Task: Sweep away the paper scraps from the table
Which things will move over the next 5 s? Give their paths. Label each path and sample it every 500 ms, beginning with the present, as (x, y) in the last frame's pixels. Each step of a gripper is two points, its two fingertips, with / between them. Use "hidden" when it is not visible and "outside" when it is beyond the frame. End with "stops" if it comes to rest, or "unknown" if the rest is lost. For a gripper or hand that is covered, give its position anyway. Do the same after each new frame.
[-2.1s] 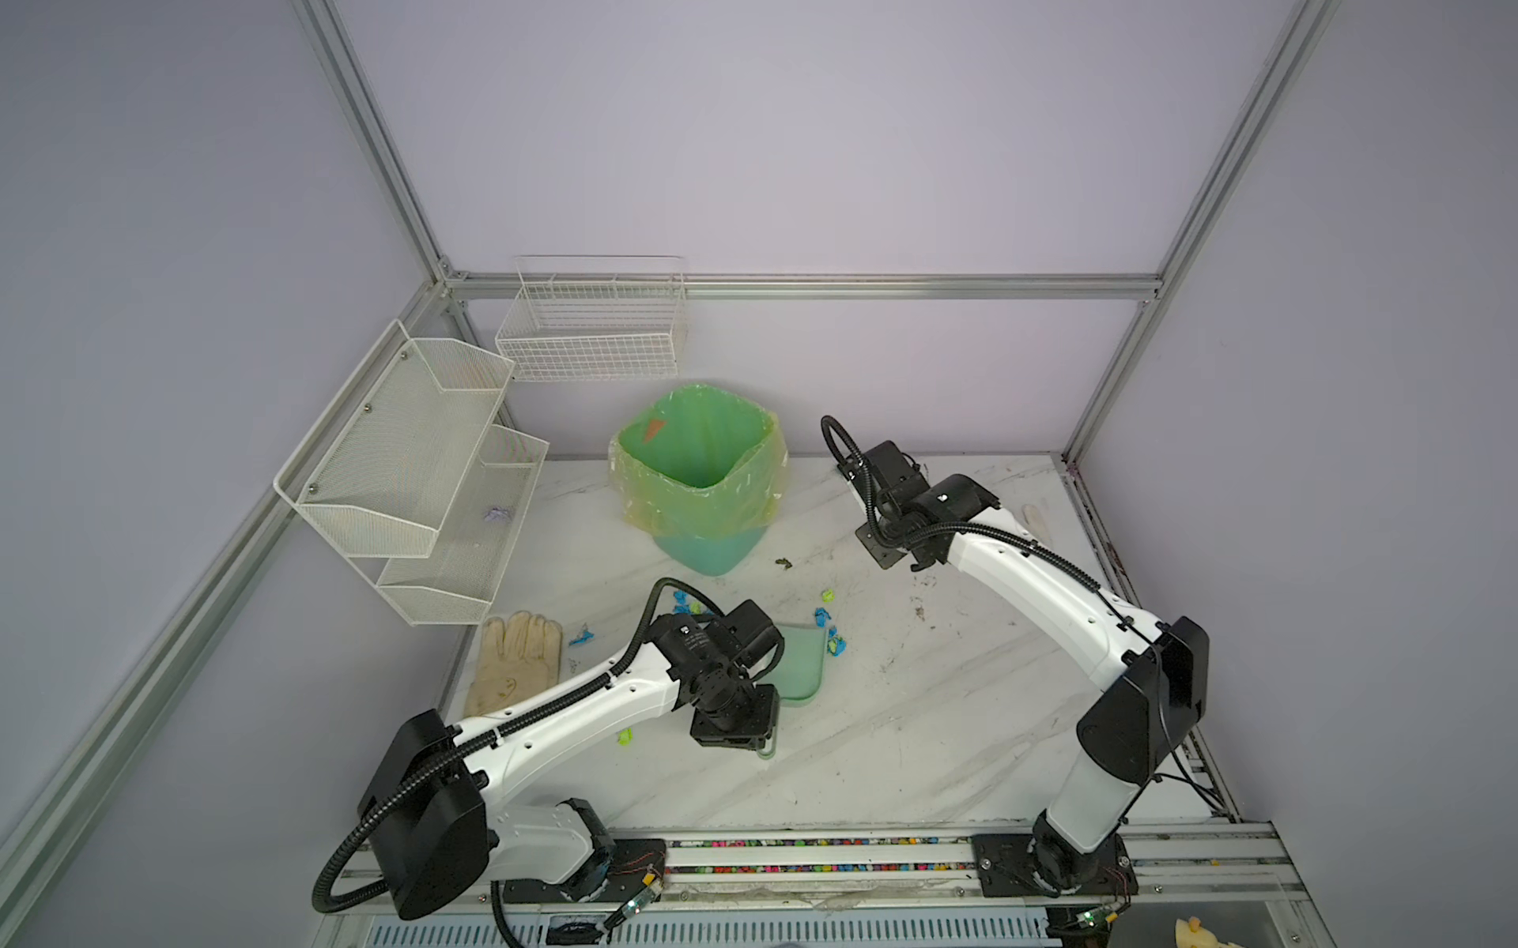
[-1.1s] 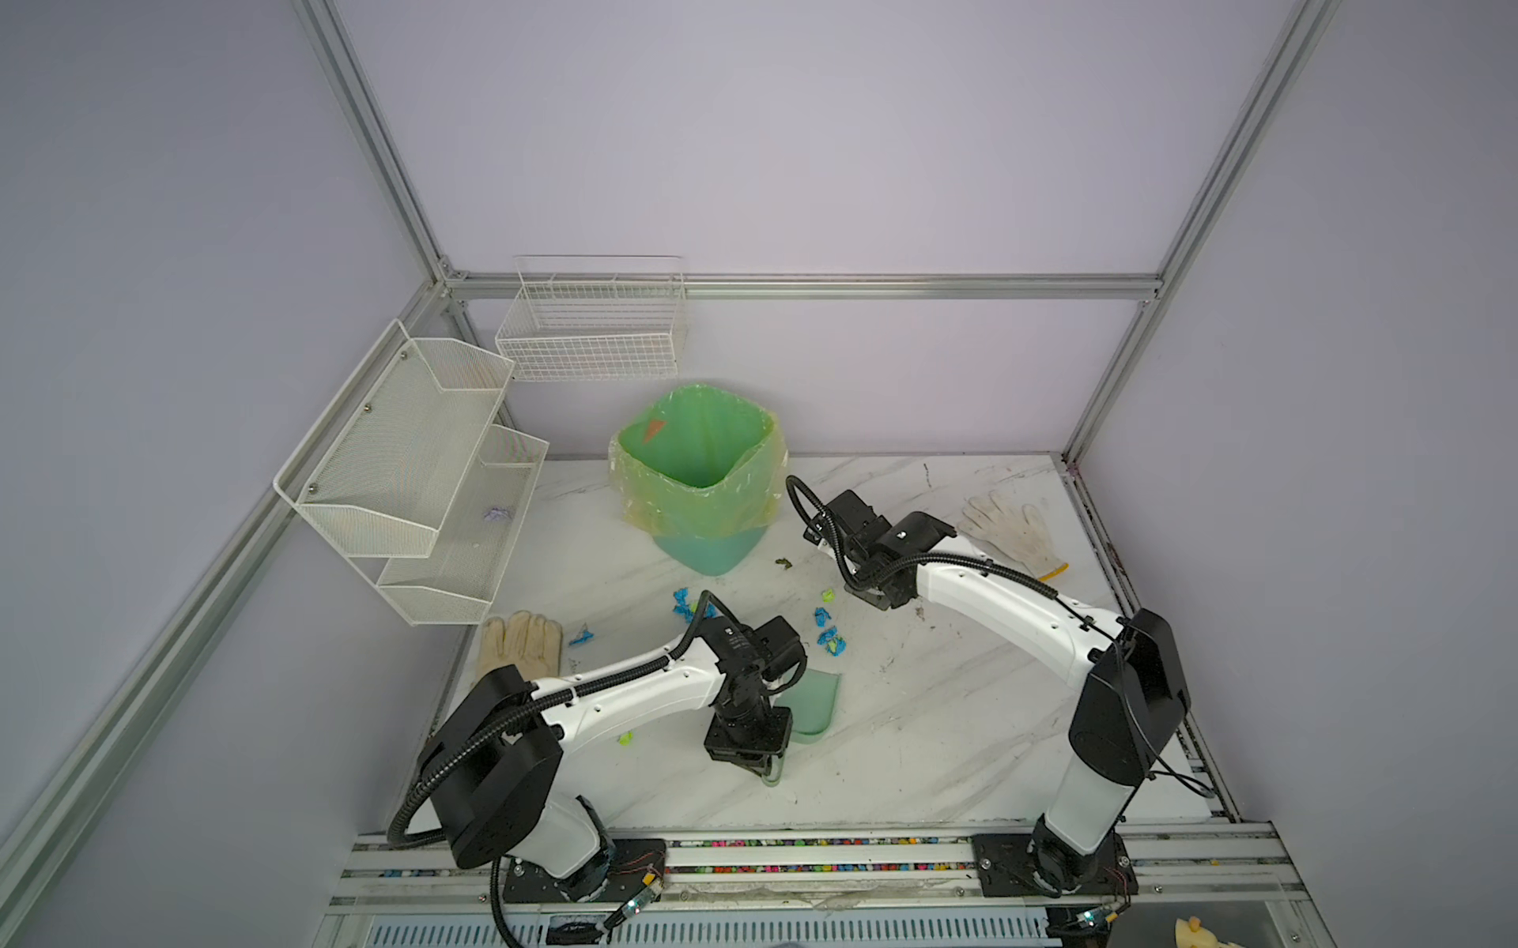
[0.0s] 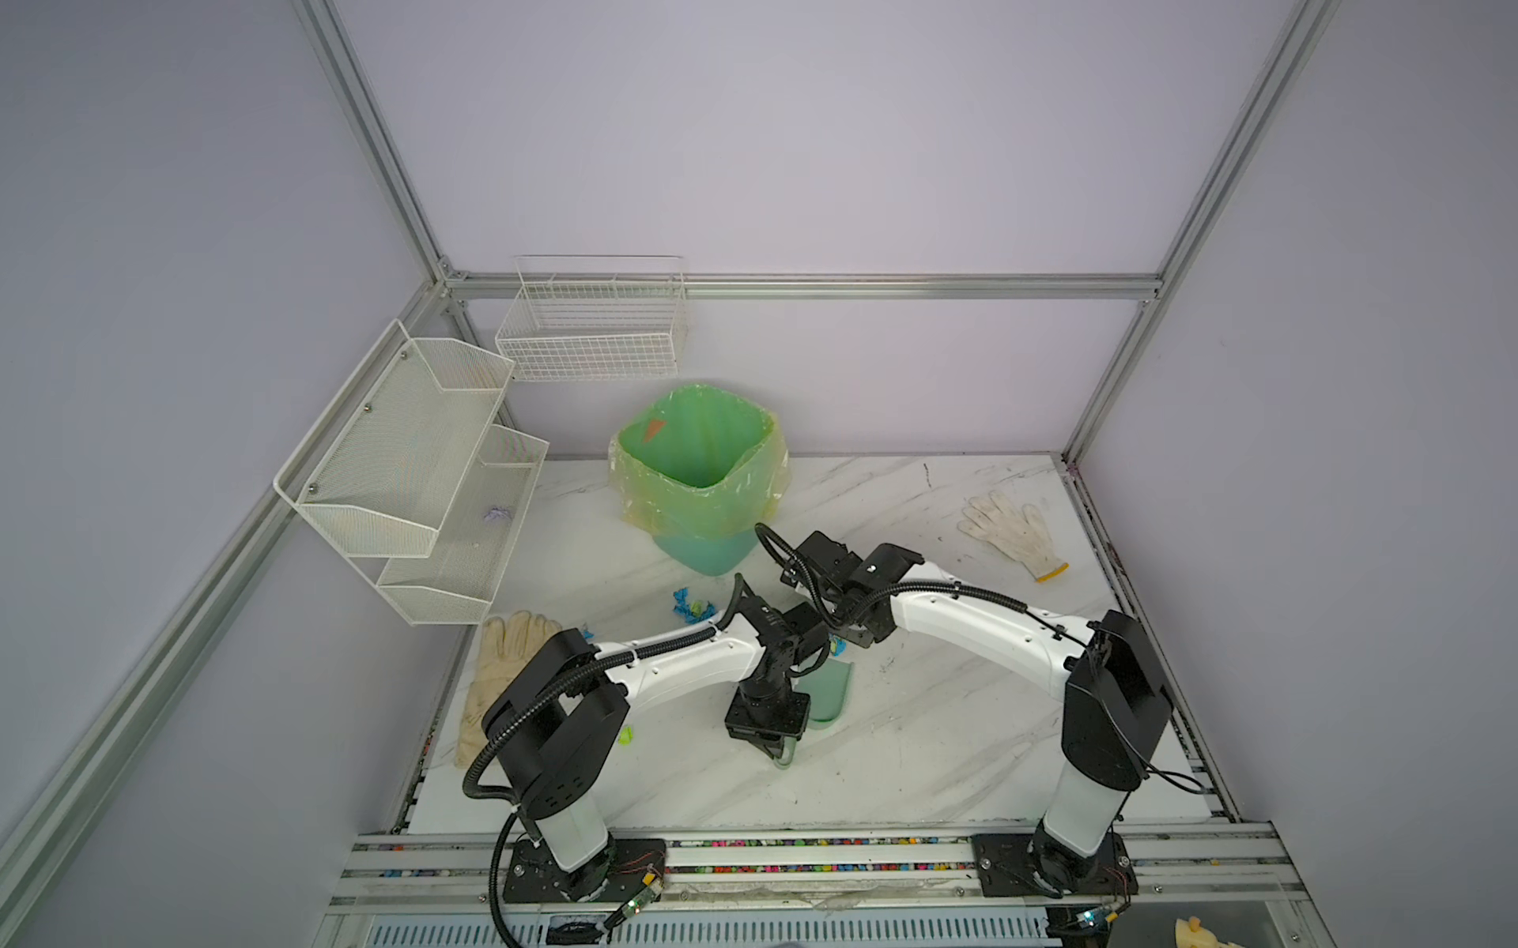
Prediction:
green dustpan: (811, 699) (813, 692) (811, 684) (798, 678) (792, 678) (780, 670) (773, 668) (768, 665) (769, 654) (775, 635) (786, 599)
green hand brush: hidden hidden (809, 621) (803, 604) (795, 576) (784, 576) (790, 609) (803, 585) (827, 554) (853, 538) (865, 532)
blue and green paper scraps: (835, 645) hidden (806, 659) (804, 658) (799, 656) (784, 649) (778, 647) (785, 668) (786, 659) (792, 640) (804, 606)
robot's left gripper: (777, 756)/(779, 756) (778, 748)/(780, 748) (784, 743)/(785, 744) (770, 733)/(771, 733) (763, 735)/(764, 735) (751, 728)/(752, 728) (747, 727)/(748, 727) (742, 725)/(743, 725) (732, 713)/(733, 713) (743, 691)/(744, 691) (750, 663)/(752, 663)
robot's right gripper: (860, 608)/(862, 603) (846, 638)/(849, 633) (842, 653)/(845, 649) (830, 651)/(834, 647) (830, 602)/(834, 599) (815, 596)/(819, 594) (816, 628)/(820, 625) (829, 621)/(833, 619) (856, 585)/(861, 585) (875, 572)/(879, 571) (887, 568)/(892, 568)

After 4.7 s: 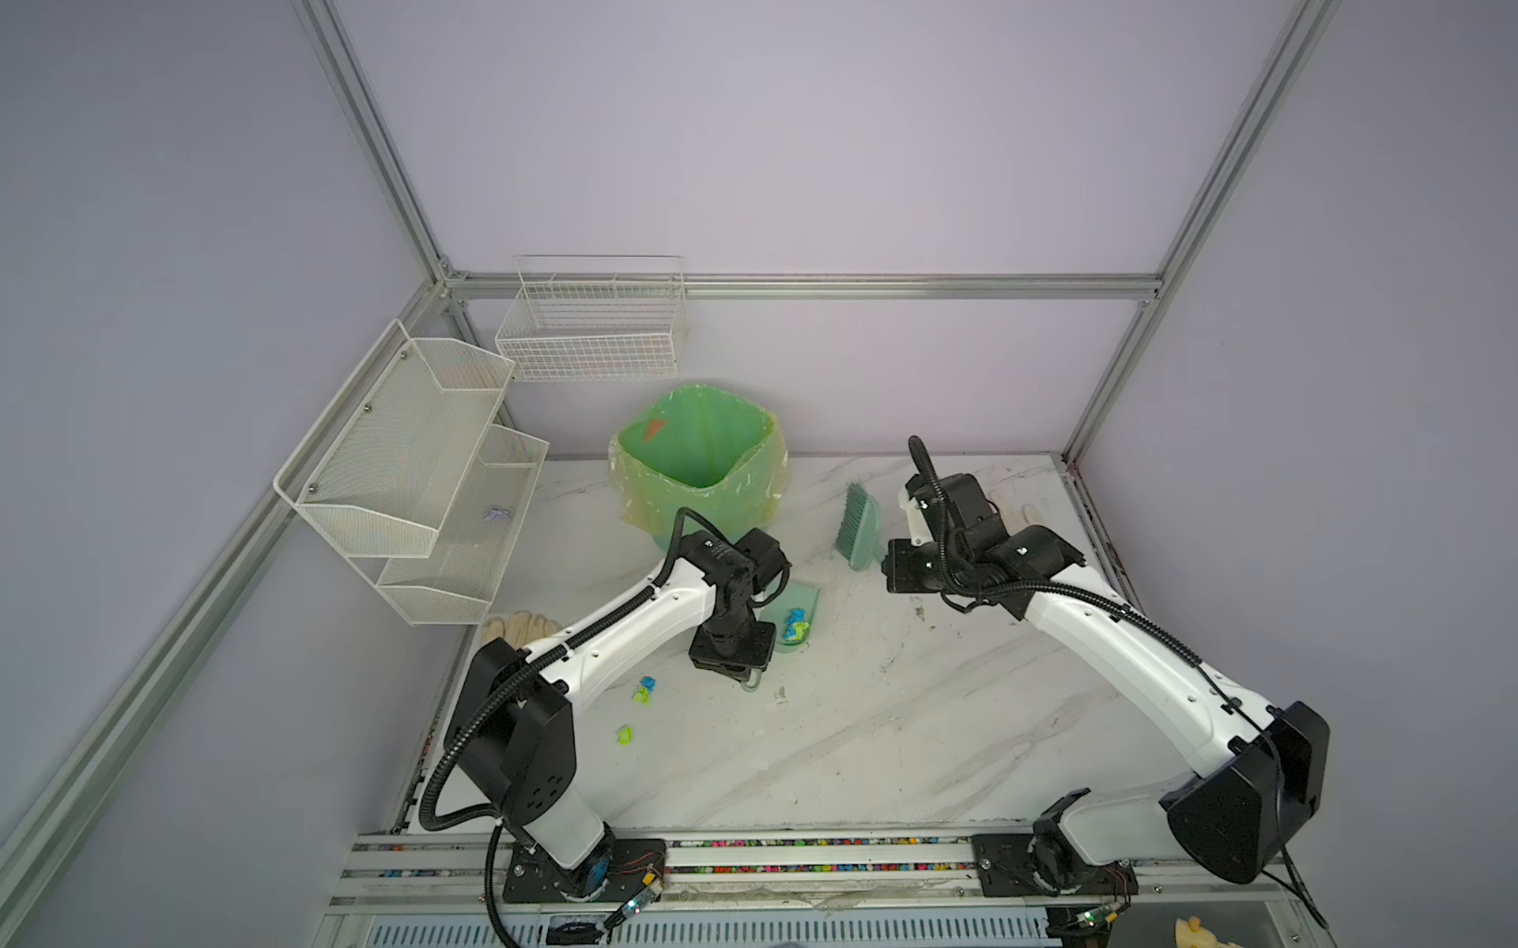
green dustpan: (780, 619) (790, 585) (804, 552) (811, 510) (799, 483) (774, 452) (750, 423) (732, 410) (728, 408) (713, 399) (720, 397)
green hand brush: (863, 531) (866, 533) (875, 529) (893, 526) (897, 524) (893, 524) stops
blue and green paper scraps: (797, 626) (809, 592) (823, 562) (827, 524) (813, 498) (787, 470) (756, 446) (713, 437) (711, 437) (707, 429) (705, 424)
robot's left gripper: (745, 678)/(747, 679) (757, 648)/(759, 648) (772, 621)/(774, 621) (780, 585)/(782, 585) (773, 561)/(774, 561) (764, 519)/(765, 518) (756, 502)/(758, 501) (749, 482)/(750, 481) (750, 470)/(750, 469) (747, 458)/(747, 457) (757, 452)/(756, 452)
robot's right gripper: (885, 567)/(890, 567) (888, 568)/(893, 568) (895, 564)/(899, 565) (914, 563)/(918, 564) (916, 561)/(921, 561) (914, 557)/(919, 558) (909, 558)/(913, 559) stops

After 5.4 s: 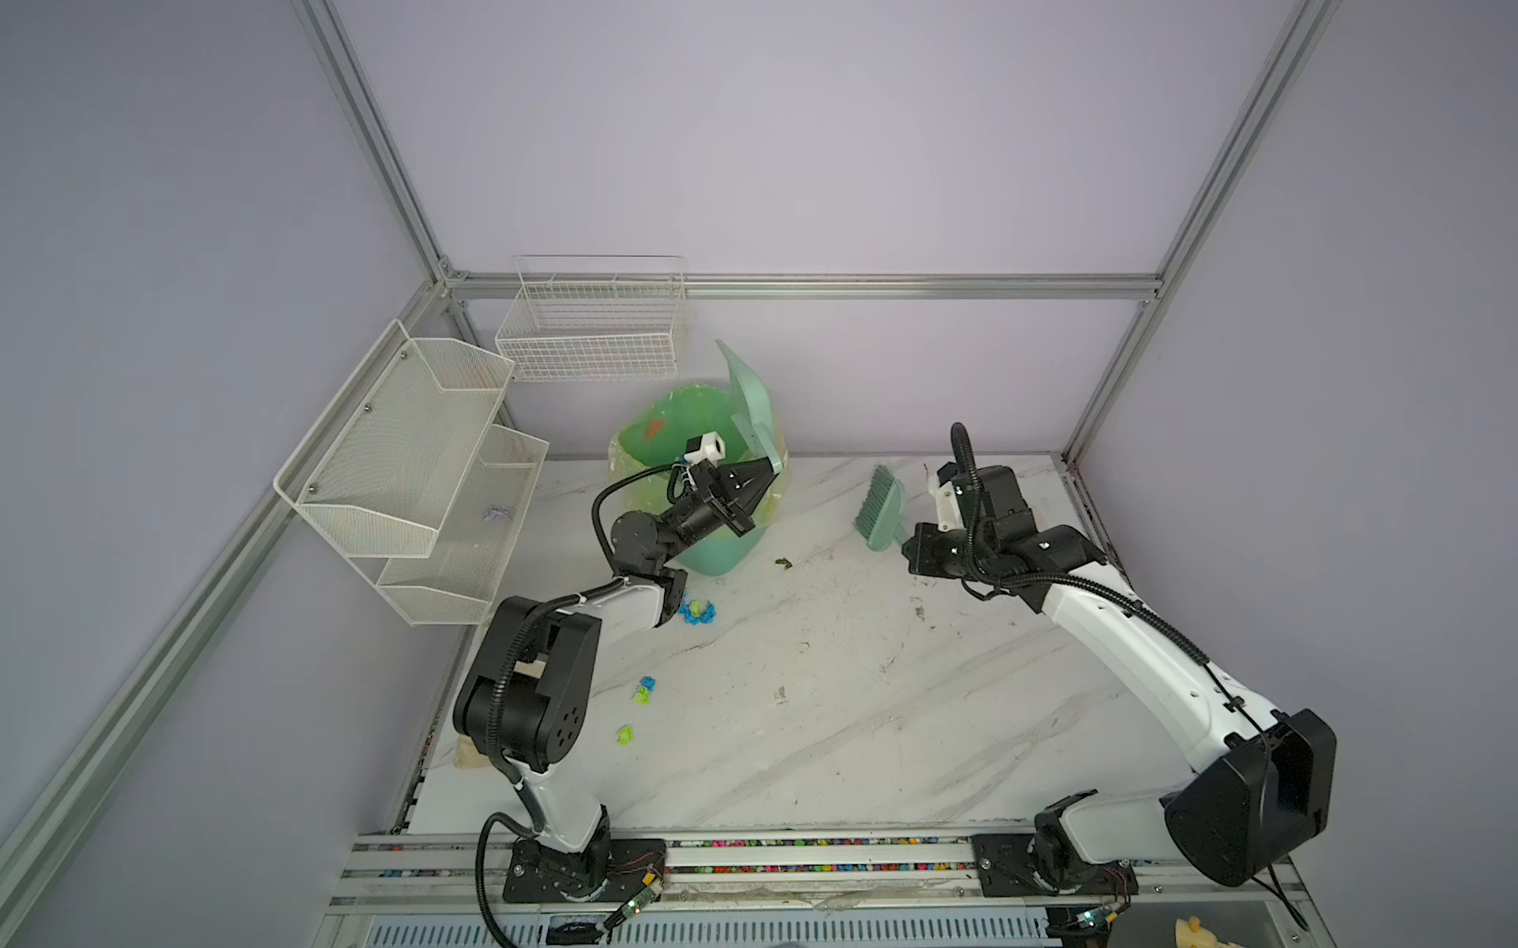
green dustpan: (750, 405) (759, 401) (759, 429) (760, 486) (762, 582) (725, 602) (681, 611) (638, 609) (611, 610) stops
green hand brush: (882, 512) (885, 510) (882, 513) (883, 514) (889, 515) (866, 531) (824, 562) (780, 592) (727, 608) (686, 607) (669, 607)
robot's left gripper: (779, 464)/(779, 463) (784, 464)/(783, 463) (789, 483)/(788, 482) (773, 563)/(774, 562) (759, 663)/(760, 663) (724, 688)/(725, 688) (685, 697)/(687, 697) (646, 690)/(648, 689) (618, 687)/(619, 686) stops
robot's right gripper: (905, 549)/(909, 550) (906, 547)/(911, 548) (901, 549)/(906, 550) (905, 554)/(910, 554) (910, 552)/(915, 553) (895, 561)/(899, 562) (851, 605)/(855, 606) (818, 617)/(822, 618) (756, 639)/(760, 640) (713, 631)/(717, 632) (694, 628)/(698, 629)

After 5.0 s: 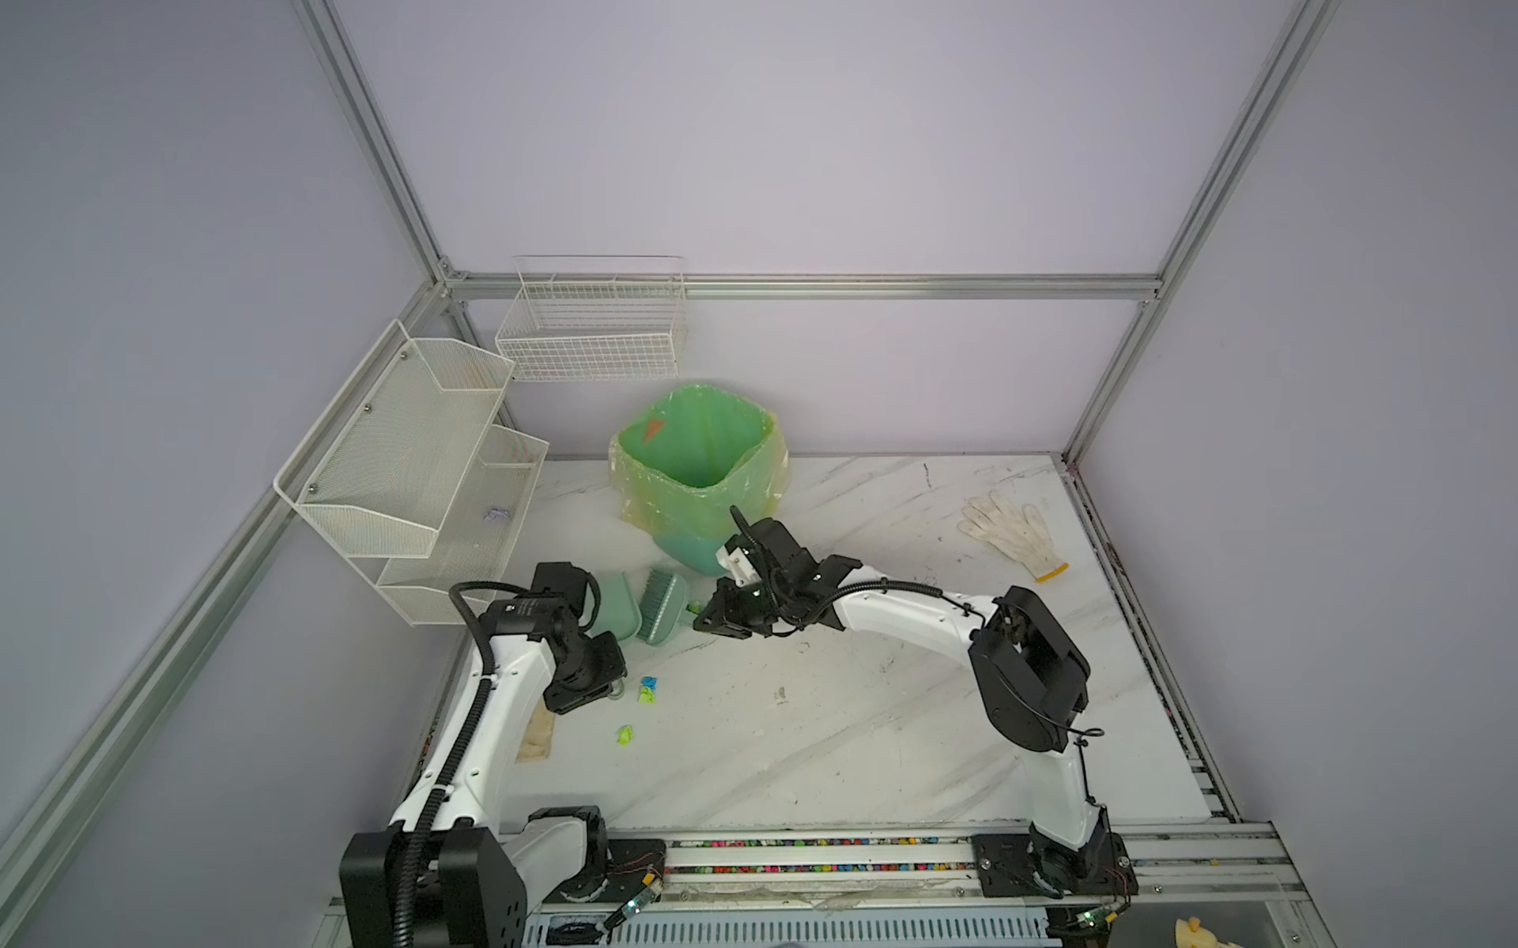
green dustpan: (602, 611) (616, 611) (629, 611) (691, 628) (737, 643) (756, 656) (771, 664) (783, 666) (792, 663) stops
green hand brush: (669, 607) (716, 602) (764, 597) (802, 569) (846, 540) (884, 518) (884, 522) (857, 547) (839, 563) (822, 577) (809, 599)
blue and green paper scraps: (693, 607) hidden hidden hidden (813, 607) stops
robot's left gripper: (608, 689)/(609, 689) (609, 691)/(610, 690) (630, 691)/(631, 691) (692, 705)/(693, 705) (726, 719)/(727, 718) (736, 726)/(737, 726) (747, 731)/(748, 731) (758, 732)/(760, 732) (776, 728)/(777, 728) (779, 725)/(781, 725) (775, 715)/(777, 715)
robot's right gripper: (694, 628)/(698, 629) (730, 621)/(733, 623) (793, 617)/(796, 619) (847, 610)/(851, 612) (870, 560)/(874, 561) (910, 542)/(915, 542) (908, 551)/(913, 550) (878, 575)/(883, 573) (866, 586)/(870, 584) (849, 598)/(853, 595) (840, 619)/(844, 616)

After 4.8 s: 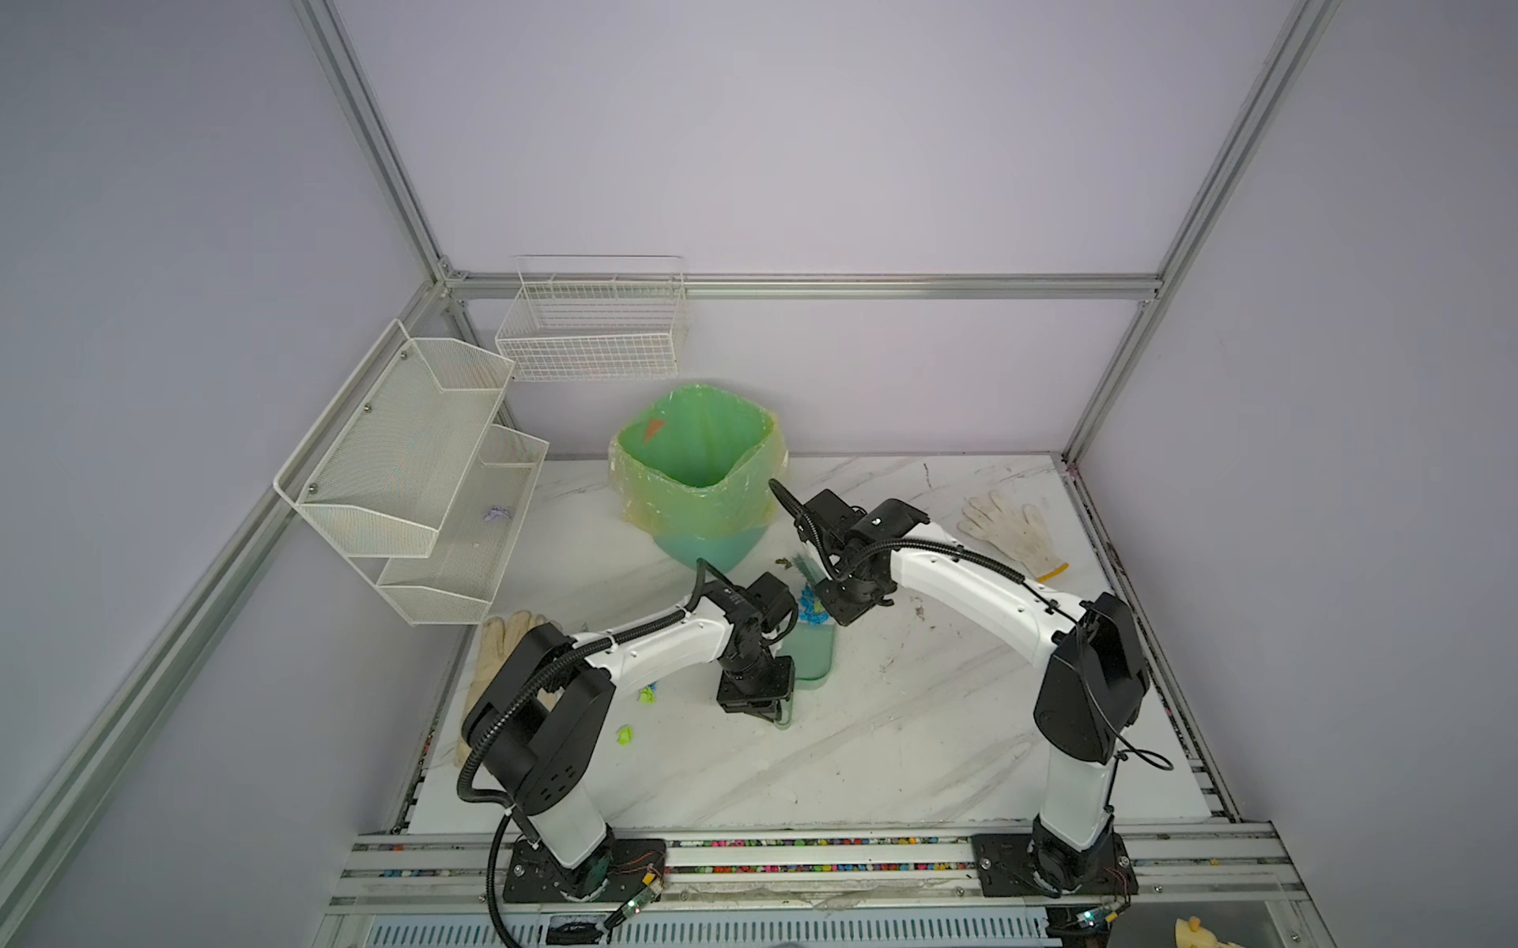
green dustpan: (799, 656) (792, 649) (790, 642) (784, 632) (792, 616) (803, 598) (805, 568) (803, 530) (798, 491) (768, 443) (737, 426)
green hand brush: (811, 585) (806, 619) (804, 597) (832, 546) (858, 534) (881, 533) stops
blue and green paper scraps: (813, 607) hidden hidden hidden hidden hidden hidden hidden (771, 505) (744, 462) (713, 446)
robot's left gripper: (778, 718)/(779, 718) (774, 709)/(776, 708) (771, 703)/(773, 703) (760, 693)/(761, 693) (760, 689)/(761, 689) (777, 664)/(778, 664) (783, 634)/(785, 634) (783, 609)/(784, 609) (774, 563)/(775, 563) (758, 520)/(760, 520) (742, 504)/(743, 503)
robot's right gripper: (844, 608)/(848, 605) (834, 629)/(838, 626) (830, 609)/(834, 607) (854, 572)/(859, 571) (877, 564)/(882, 563) (904, 559)/(909, 559) (905, 575)/(910, 575) stops

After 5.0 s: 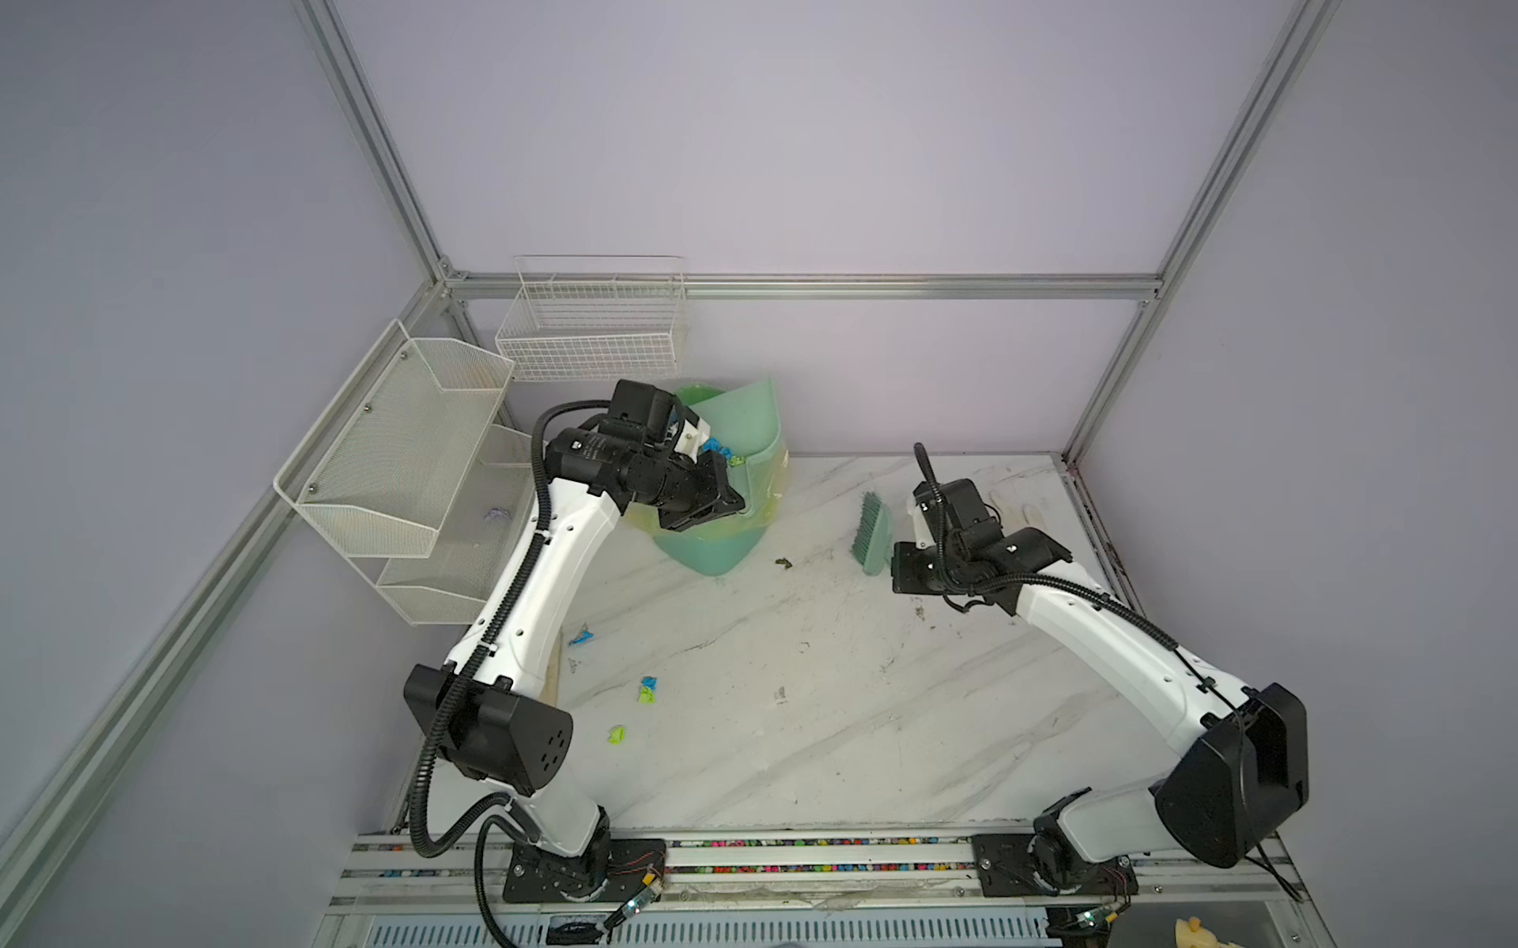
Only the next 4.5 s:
green dustpan: (738, 427) (725, 420) (721, 411) (713, 395) (703, 391) (707, 393) (715, 399) (723, 412) (721, 436) (705, 465)
blue and green paper scraps: (714, 446) (703, 452) (704, 444) (702, 422) (699, 418) (705, 427) hidden hidden hidden hidden
robot's left gripper: (742, 504)/(743, 504) (739, 492)/(740, 491) (739, 473)/(739, 472) (734, 453)/(734, 452) (728, 449)/(727, 448) (732, 452)/(731, 451) (736, 464)/(736, 464) (740, 473)/(739, 472) (741, 490)/(741, 489) (727, 542)/(727, 541)

